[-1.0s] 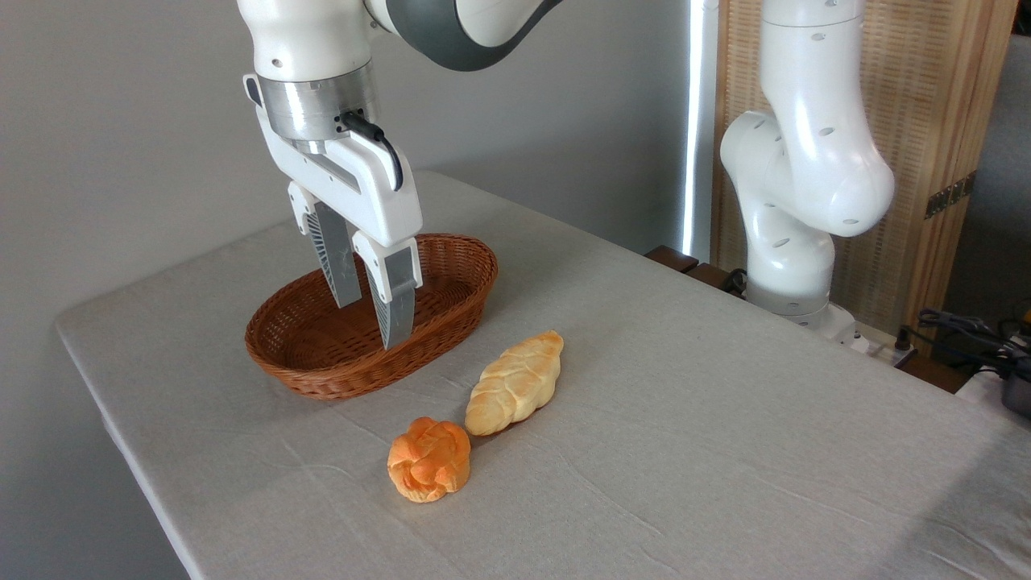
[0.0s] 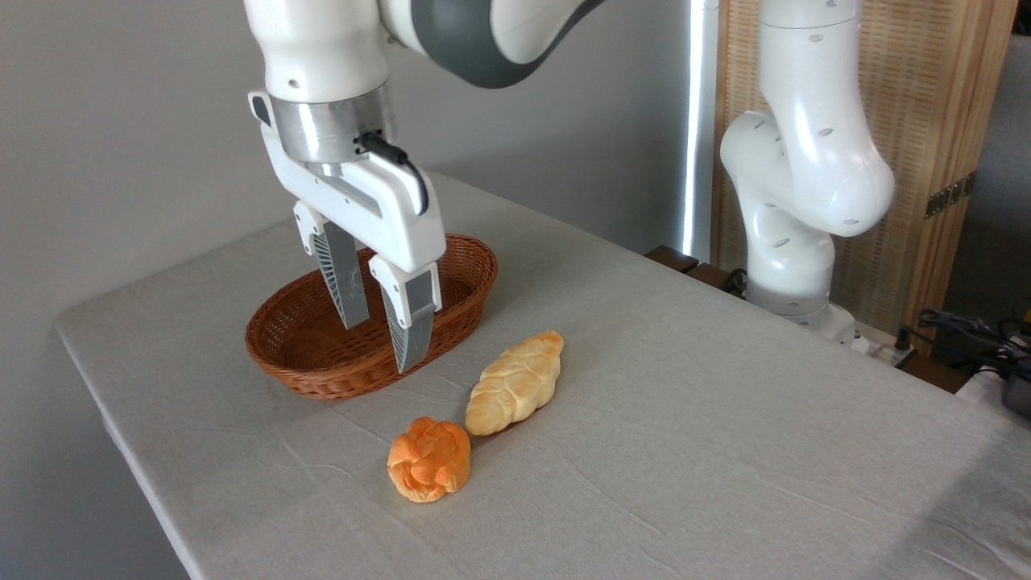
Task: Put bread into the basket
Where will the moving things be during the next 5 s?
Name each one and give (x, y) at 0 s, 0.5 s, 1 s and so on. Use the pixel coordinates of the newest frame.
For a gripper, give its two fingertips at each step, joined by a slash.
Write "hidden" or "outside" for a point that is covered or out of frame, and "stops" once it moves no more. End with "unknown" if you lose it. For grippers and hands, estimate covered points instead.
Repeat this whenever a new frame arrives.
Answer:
robot gripper: (356, 325)/(409, 371) (358, 290)/(408, 333) (361, 255)/(408, 295) (365, 261)/(412, 306) (370, 272)/(417, 321) (376, 290)/(422, 340) (379, 299)/(424, 348) (382, 308)/(425, 356) (393, 351)/(435, 397) (404, 394)/(446, 439) (416, 437)/(456, 480)

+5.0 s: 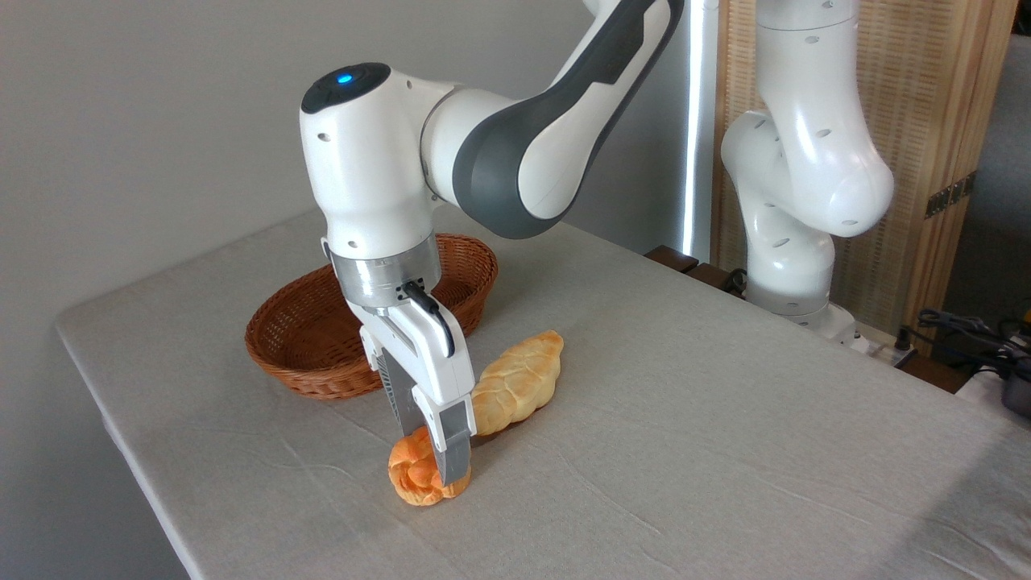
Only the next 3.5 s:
round orange bread roll: (428, 464) (428, 463) (428, 461) (392, 404) (346, 316) (333, 319) (340, 333) (340, 333)
robot gripper: (416, 437)/(456, 480) (419, 442)/(451, 476) (422, 447)/(446, 471) (389, 387)/(411, 411) (343, 304)/(363, 325) (328, 307)/(349, 326) (304, 296)/(342, 332) (285, 293)/(329, 332)

